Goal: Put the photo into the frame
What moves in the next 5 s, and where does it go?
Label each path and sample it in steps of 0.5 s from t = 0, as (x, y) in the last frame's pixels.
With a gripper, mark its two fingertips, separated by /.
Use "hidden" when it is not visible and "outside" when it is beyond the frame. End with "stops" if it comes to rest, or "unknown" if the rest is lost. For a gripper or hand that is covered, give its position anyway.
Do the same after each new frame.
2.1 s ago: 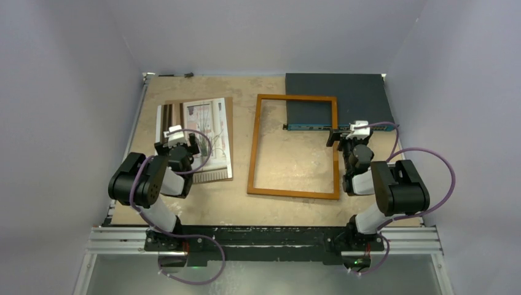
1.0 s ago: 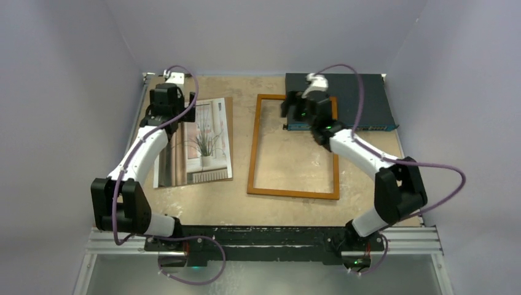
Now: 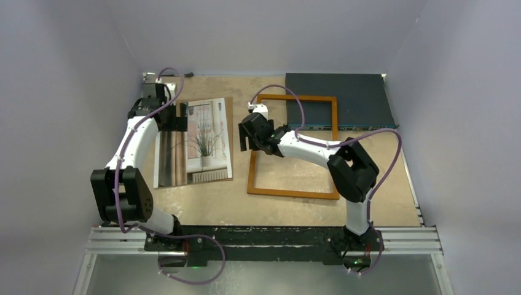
wooden picture frame: (295, 146) (282, 128) (267, 108) (253, 88) (217, 104) (213, 107) (230, 122) (235, 129) (248, 156) (261, 161) (271, 168)
robot's left gripper: (159, 127)/(184, 128) (159, 130)/(184, 131) (162, 133)/(186, 134) (180, 132)/(201, 133) (206, 122)/(219, 121) (210, 122)/(218, 121) (206, 128)/(210, 128) (203, 138)/(206, 138) (202, 143)/(210, 144) (201, 147)/(211, 150) (217, 138)/(227, 143)
robot's right gripper: (245, 144)/(264, 141) (252, 147)/(259, 146) (242, 132)/(246, 132) (220, 100)/(224, 99) (214, 116)/(214, 116) (216, 116)/(215, 117) (241, 102)/(242, 103) (258, 103)/(262, 103) (278, 131)/(281, 132) (295, 138)/(300, 140) (312, 155)/(317, 156)

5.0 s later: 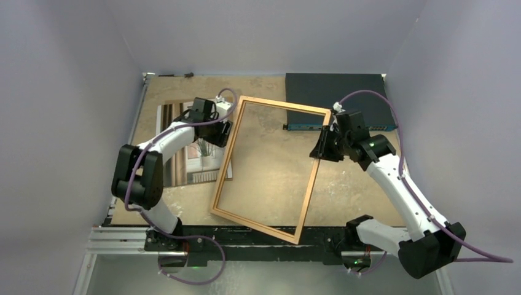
wooden picture frame: (271, 168) (274, 167) (271, 169) (267, 169) (261, 169) (254, 169) (249, 169) (244, 169) stops
plant photo: (194, 143) (190, 141) (181, 139) (176, 139) (175, 139) (172, 138) (168, 138) stops
brown backing board: (199, 140) (195, 139) (185, 138) (180, 139) (179, 139) (177, 138) (173, 137) (169, 136) stops
robot's left gripper: (217, 138)/(227, 143) (222, 135)/(232, 140) (205, 134)/(215, 138) (202, 128)/(215, 133) (205, 146)/(216, 151) (202, 145)/(213, 150) (197, 143)/(208, 149) (194, 147)/(204, 152) (197, 149)/(206, 154) (199, 151)/(209, 156) (194, 135)/(208, 142)
robot's right gripper: (311, 155)/(317, 156) (318, 157)/(324, 158) (316, 163)/(321, 164) (307, 151)/(312, 151) (296, 148)/(301, 148) (289, 146)/(294, 146) (283, 146)/(288, 146) (277, 149)/(282, 149) (277, 138)/(292, 138) (275, 112)/(280, 112) (283, 115)/(286, 115)

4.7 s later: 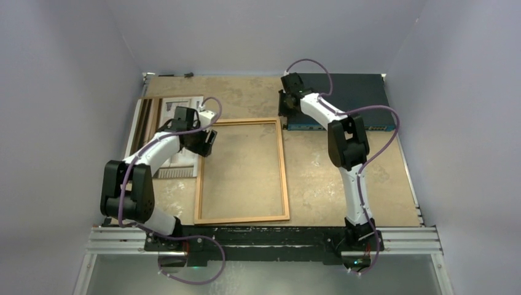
robot's left gripper: (197, 146)/(210, 152) (181, 131)/(196, 137) (170, 134)/(186, 138) (140, 131)/(157, 134) (119, 129)/(134, 131) (110, 134)/(126, 135) (111, 139)/(127, 140) (118, 146)/(132, 148) (126, 147)/(139, 148) (111, 134)/(125, 135) (107, 139)/(119, 140)
robot's right gripper: (282, 115)/(286, 115) (285, 114)/(287, 115) (289, 111)/(289, 111) (272, 105)/(287, 106) (207, 127)/(217, 124) (203, 145)/(217, 140) (199, 152)/(212, 147) (207, 150)/(218, 146) (204, 142)/(219, 137) (185, 137)/(203, 133) (186, 144)/(204, 142)

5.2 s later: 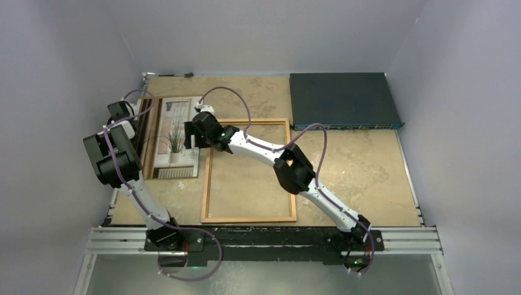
robot's left gripper: (111, 142)/(123, 144) (117, 144)/(128, 145) (118, 147)/(129, 148) (119, 147)/(128, 148) (119, 147)/(128, 148) (119, 146)/(127, 148) (120, 146)/(127, 148) (123, 146)/(127, 148) (123, 147)/(127, 148) (112, 146)/(116, 147) (120, 149)/(123, 150)
robot's right gripper: (187, 143)/(205, 141) (185, 142)/(204, 141) (181, 144)/(200, 143) (177, 151)/(193, 152) (178, 145)/(196, 146) (183, 147)/(202, 146) (182, 149)/(200, 148) (181, 155)/(198, 155) (182, 148)/(201, 148) (184, 148)/(203, 147) (184, 133)/(204, 130)

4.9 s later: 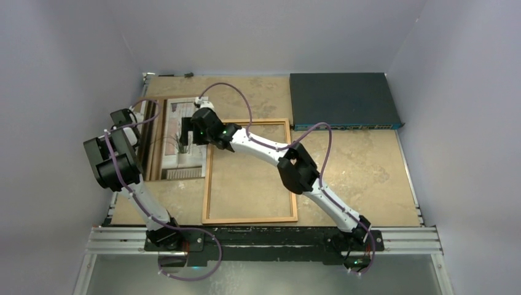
plant photo: (171, 139) (171, 139) (171, 139) (173, 139) (173, 139) (173, 139) (168, 140) (161, 143) (157, 145) (161, 145) (164, 145)
robot's left gripper: (119, 149)/(123, 150) (121, 152)/(125, 153) (114, 140)/(118, 141) (124, 136)/(127, 136) (126, 131)/(129, 132) (128, 128)/(131, 128) stops
robot's right gripper: (182, 140)/(202, 138) (200, 118)/(219, 117) (198, 112)/(216, 110) (204, 121)/(220, 118) (201, 119)/(217, 116) (202, 115)/(218, 115) (197, 116)/(209, 117) (194, 116)/(203, 117) (184, 130)/(190, 130) (186, 119)/(202, 117) (194, 119)/(211, 116)

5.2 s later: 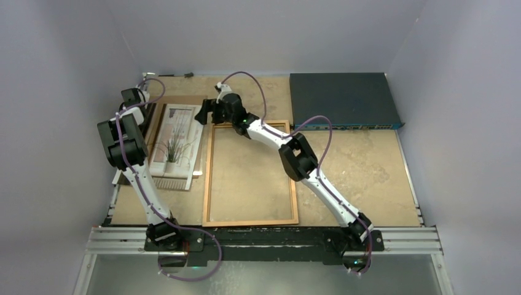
wooden picture frame: (251, 173) (251, 173) (251, 173) (251, 173) (249, 170) (254, 163) (271, 154) (277, 149) stops
robot's left gripper: (132, 127)/(134, 127) (131, 129)/(133, 129) (132, 132)/(133, 132) (136, 134)/(137, 134) (134, 135)/(135, 136) (132, 136)/(134, 136) (133, 136)/(134, 136) (133, 136)/(134, 137) (135, 138)/(136, 138) (119, 132)/(120, 132) (128, 138)/(129, 138)
robot's right gripper: (195, 119)/(211, 116) (199, 114)/(218, 108) (256, 171)/(276, 165) (275, 167)/(295, 165) (283, 168)/(289, 168) (286, 152)/(291, 151) (310, 145)/(314, 146) (314, 151)/(331, 151) (236, 116)/(259, 114) (197, 140)/(217, 137) (194, 135)/(214, 135)

